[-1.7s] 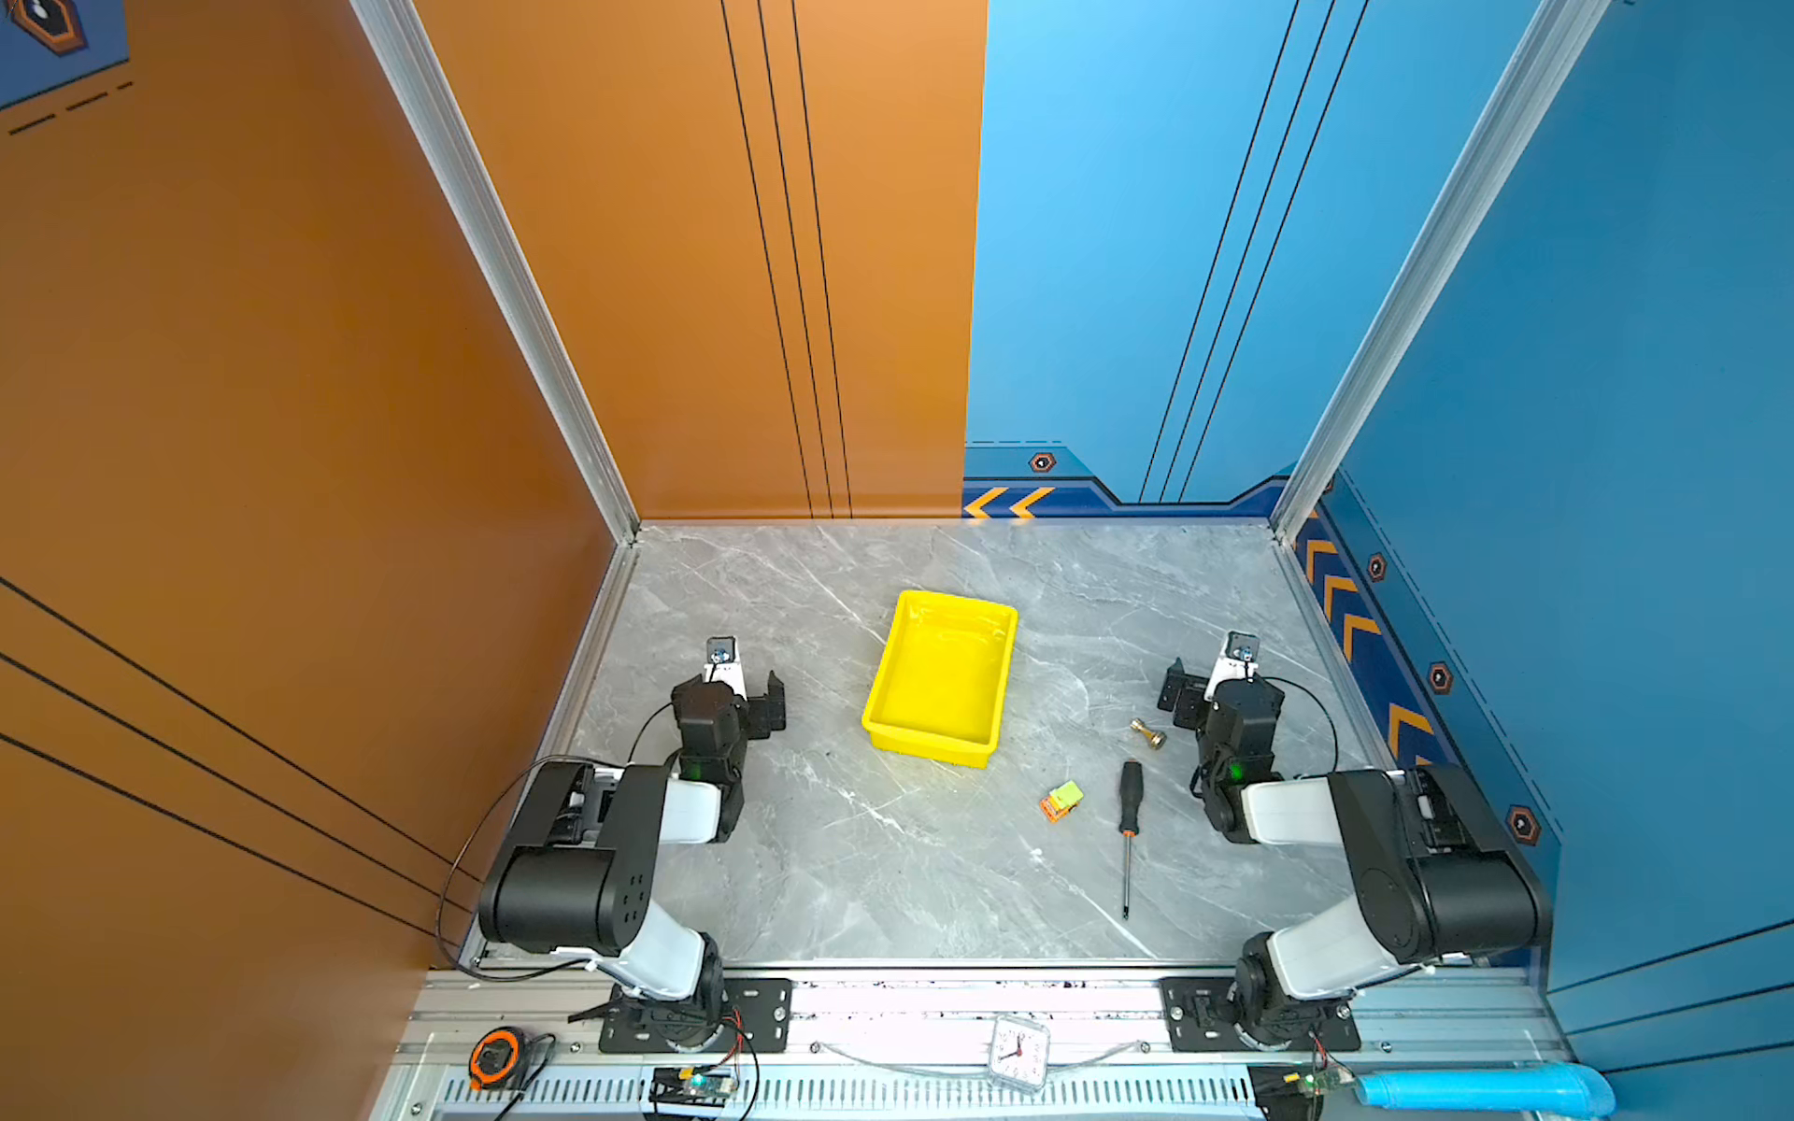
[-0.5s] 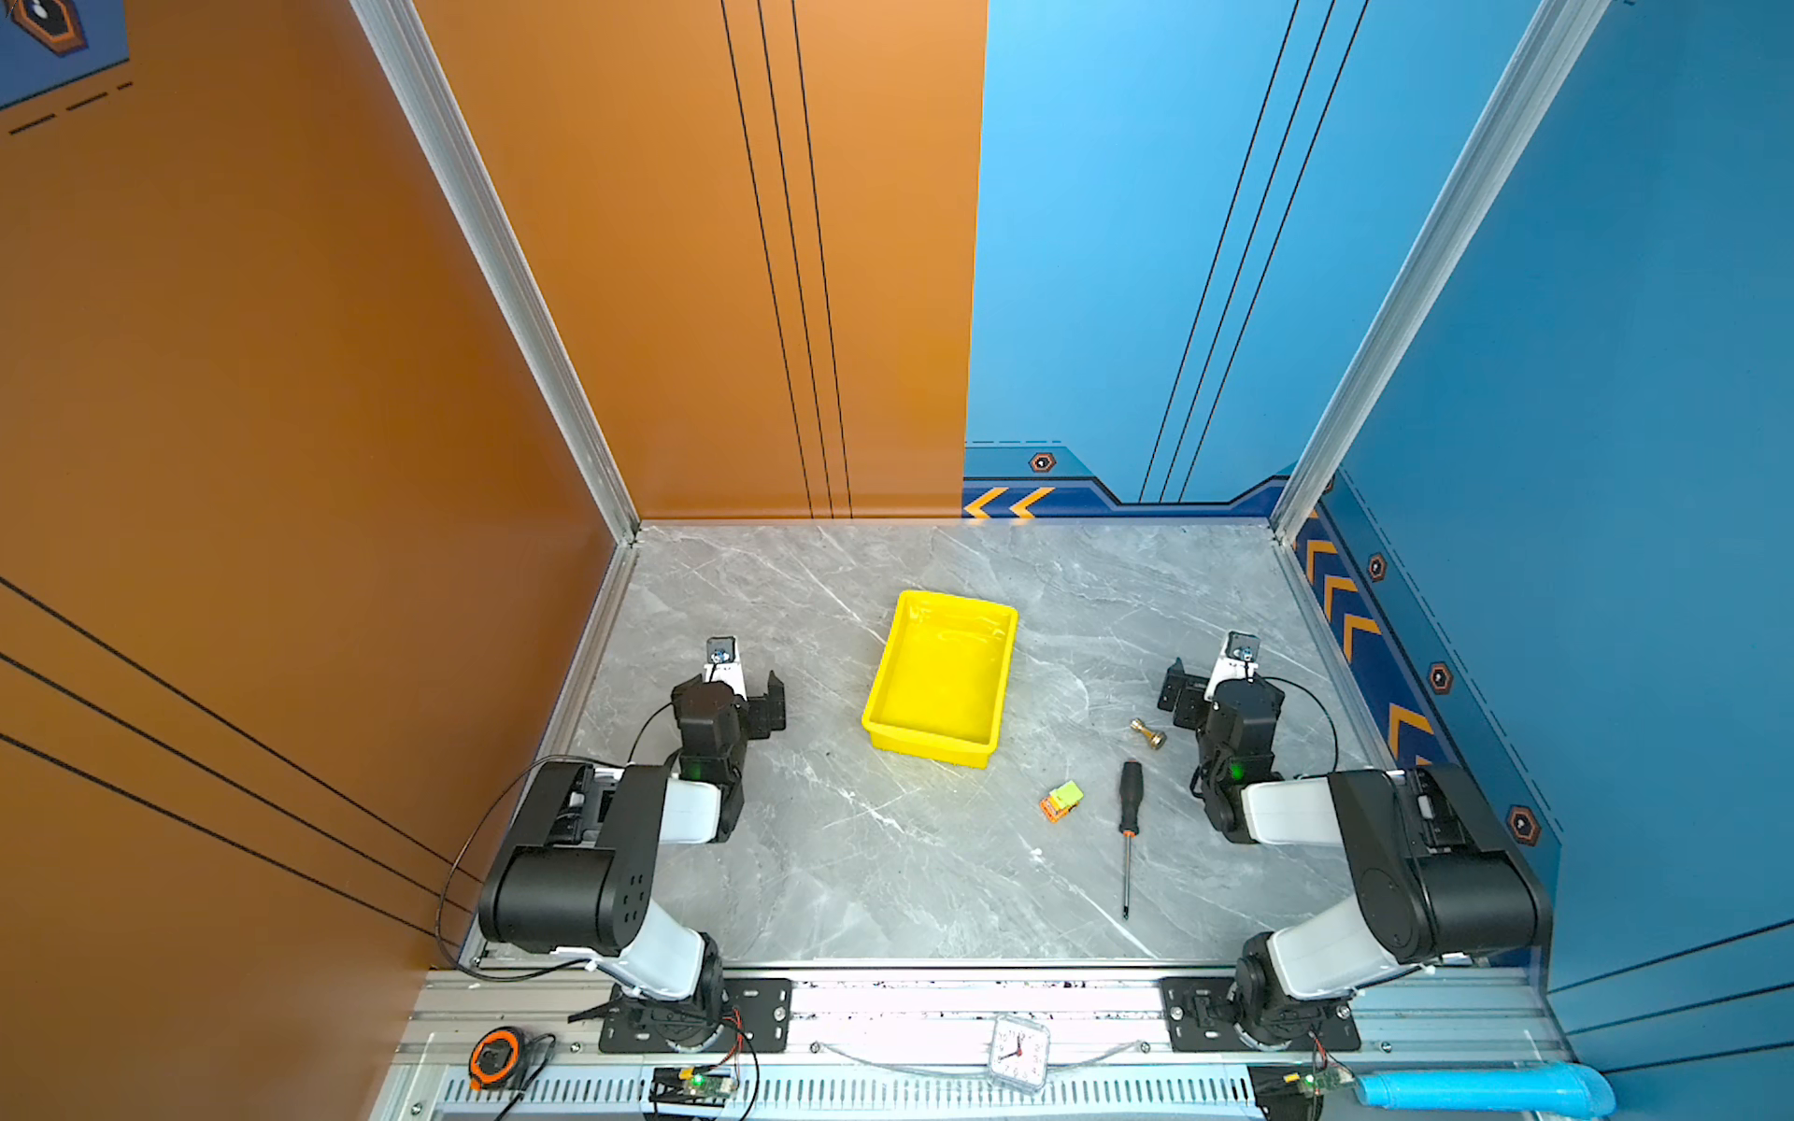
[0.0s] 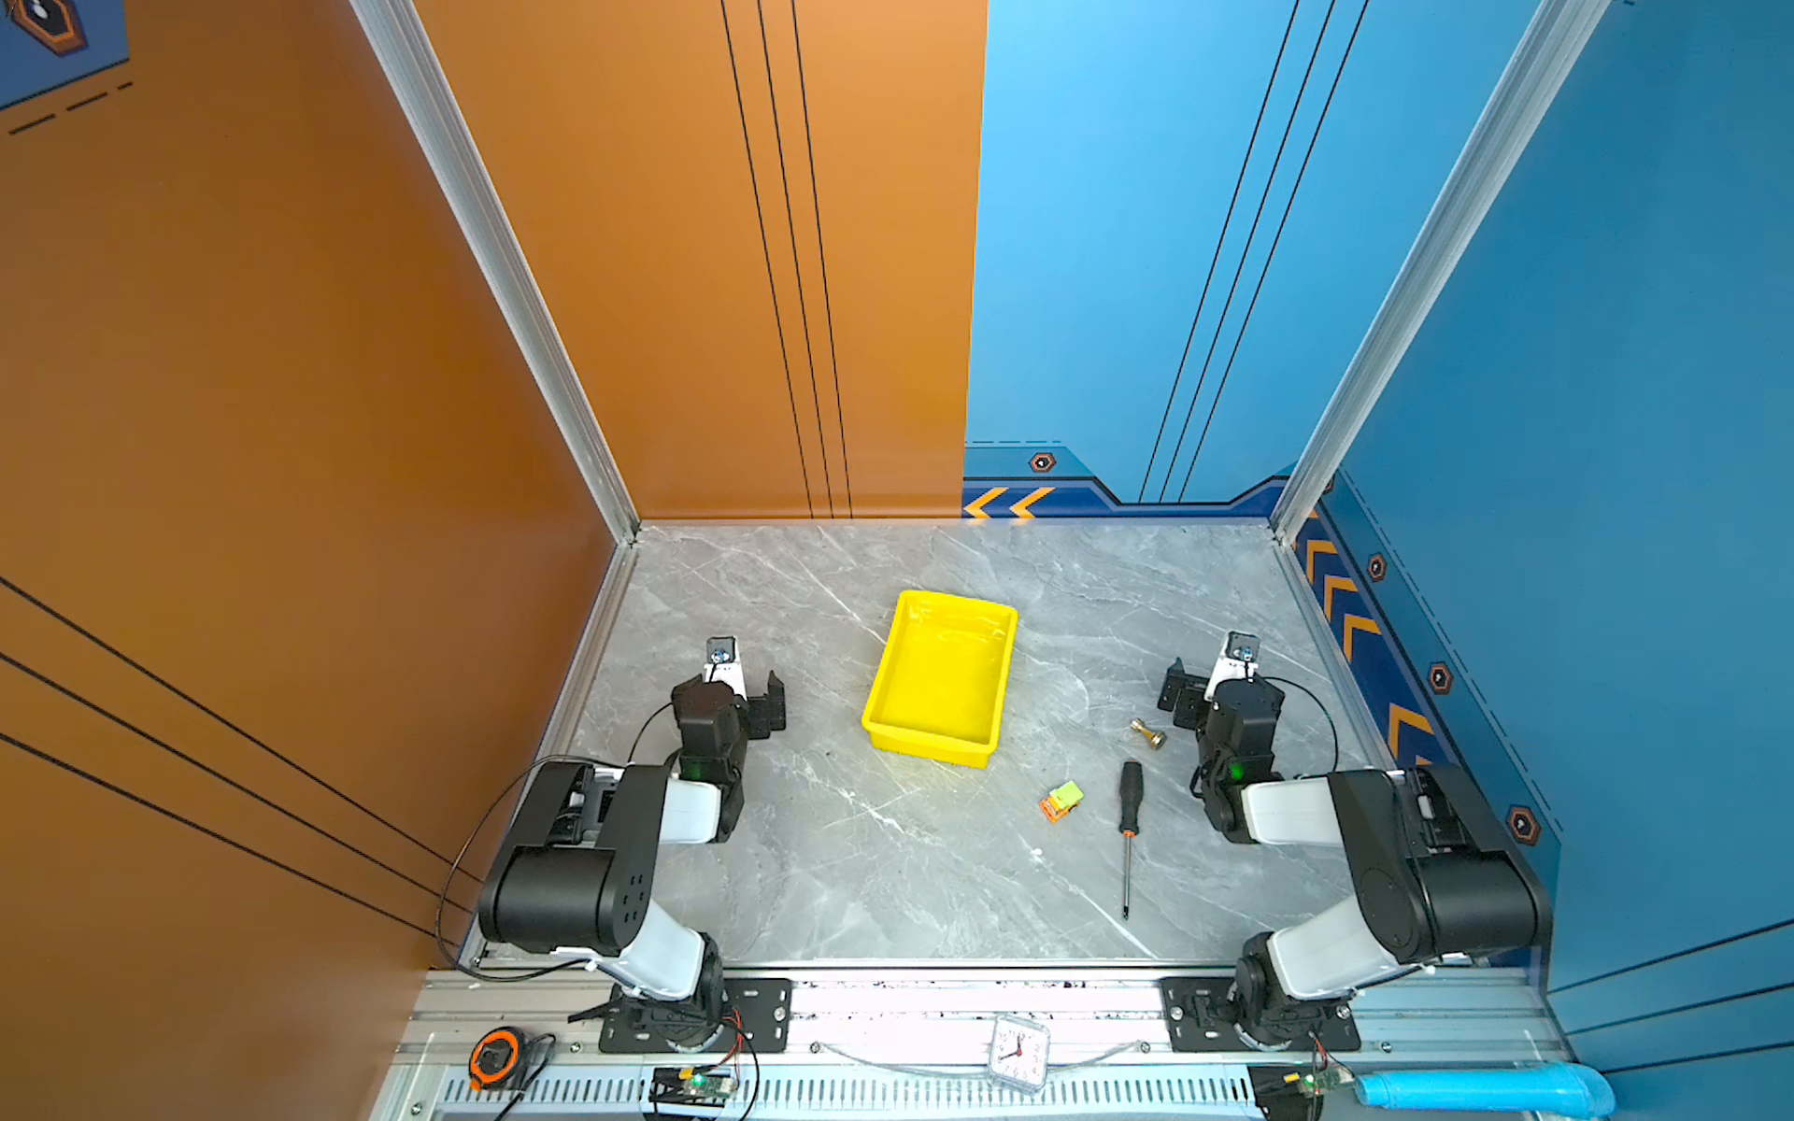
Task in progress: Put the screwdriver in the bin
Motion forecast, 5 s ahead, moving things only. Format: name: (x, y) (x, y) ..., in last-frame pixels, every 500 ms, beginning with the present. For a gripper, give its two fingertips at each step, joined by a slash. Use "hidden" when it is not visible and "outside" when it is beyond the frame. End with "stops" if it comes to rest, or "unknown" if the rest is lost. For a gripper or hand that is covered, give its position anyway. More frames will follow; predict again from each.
black-handled screwdriver: (1130, 813) (1130, 813) (1130, 813) (1130, 813) (1130, 813) (1130, 813) (1130, 815) (1130, 818) (1123, 776) (1041, 672) (955, 614)
left gripper: (774, 670)/(765, 692) (776, 667)/(766, 677) (779, 664)/(767, 662) (782, 661)/(768, 647) (845, 696)/(839, 666) (889, 722)/(888, 684) (900, 730)/(903, 690) (908, 734)/(914, 695) (930, 697)/(933, 669) (882, 693)/(885, 665) (866, 715)/(870, 688)
right gripper: (1166, 675)/(1180, 659) (1176, 661)/(1192, 642) (1187, 647)/(1204, 625) (1197, 633)/(1217, 608) (1149, 716)/(1165, 683) (1111, 768)/(1137, 748) (1113, 781)/(1139, 773) (1124, 790)/(1144, 790) (1121, 738)/(1140, 736) (1035, 638)/(1055, 637) (946, 584)/(966, 585)

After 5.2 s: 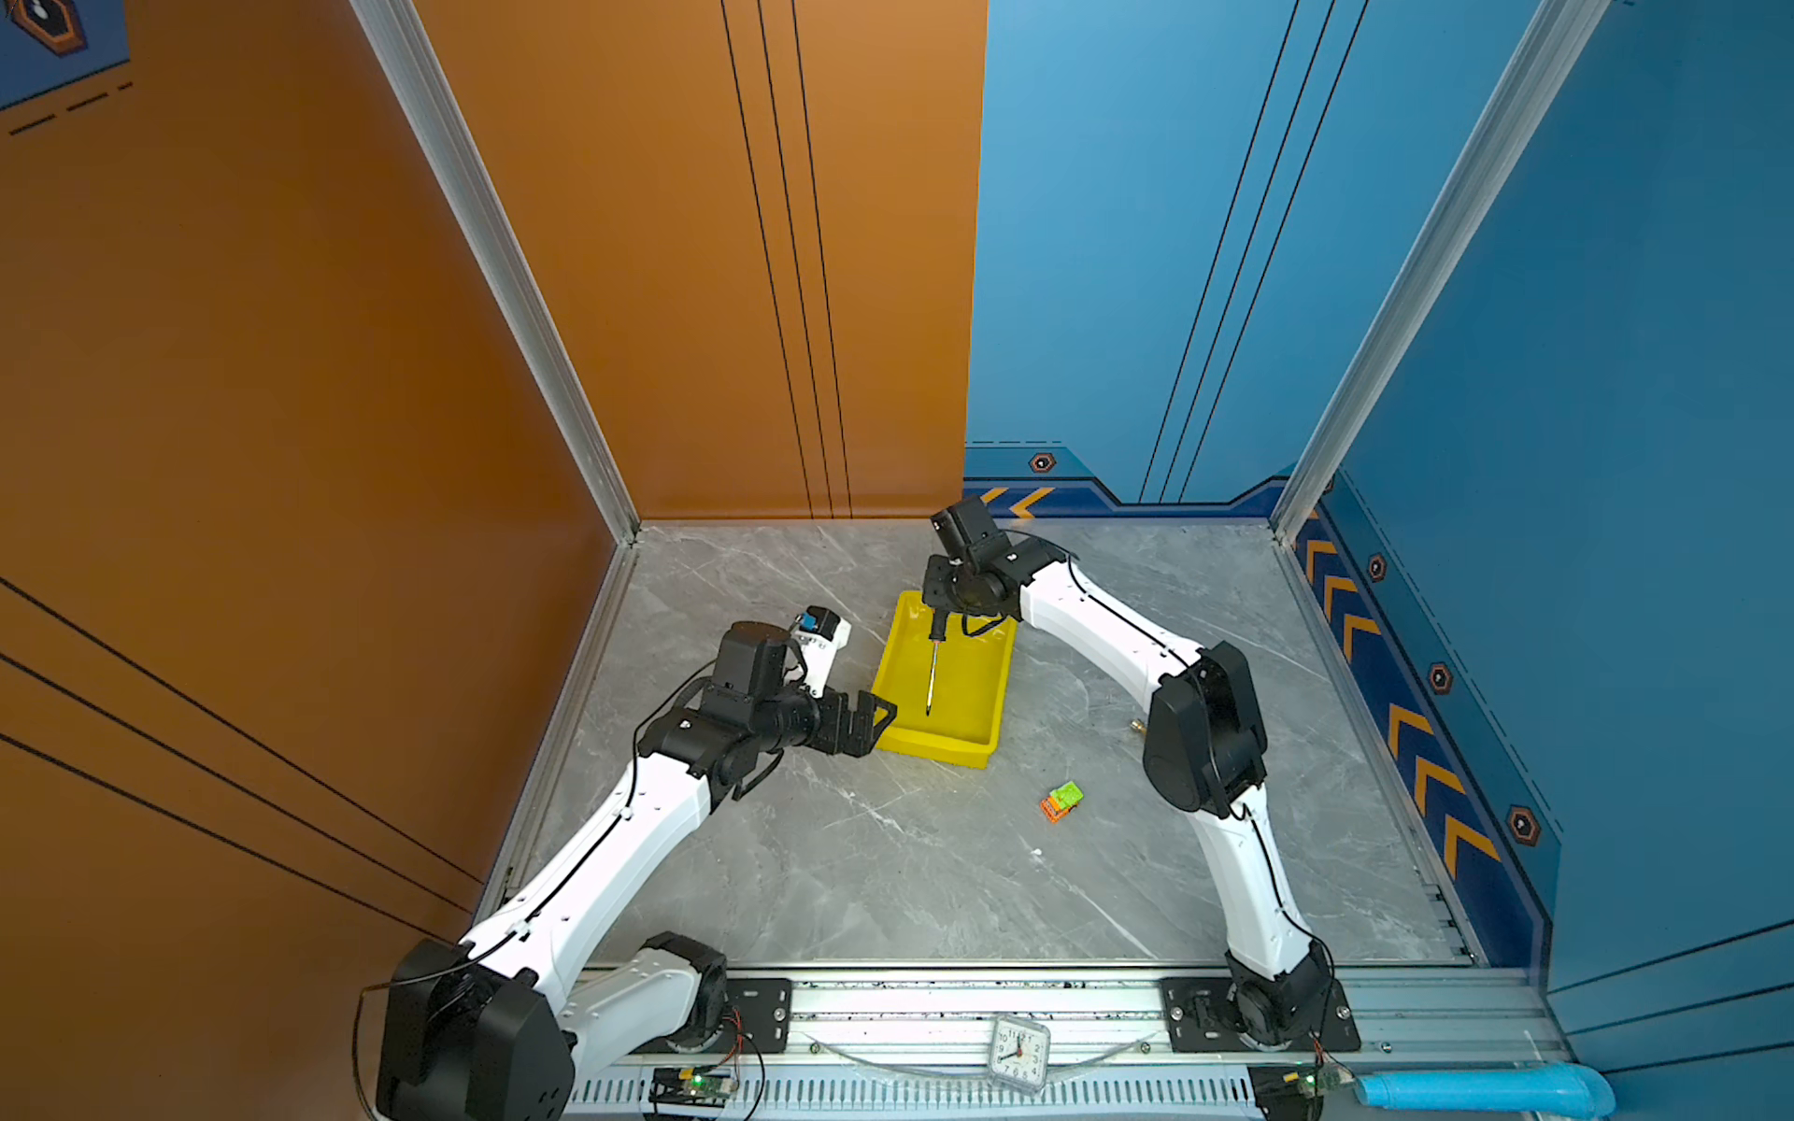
left gripper: (886, 731)/(891, 706) (877, 731)/(886, 706) (869, 725)/(876, 700) (863, 720)/(868, 694) (857, 717)/(863, 691) (841, 714)/(843, 686) (817, 709)/(814, 681) (793, 703)/(785, 675) (785, 723)/(773, 702) (774, 741)/(760, 725) (774, 725)/(760, 712)
right gripper: (928, 603)/(947, 605) (925, 622)/(945, 628) (927, 636)/(947, 642) (928, 642)/(949, 647) (928, 642)/(952, 649) (967, 647)/(988, 644) (1031, 656)/(1046, 635) (1096, 664)/(1105, 625) (1166, 710)/(1183, 669) (1195, 763)/(1211, 718) (1180, 763)/(1191, 719)

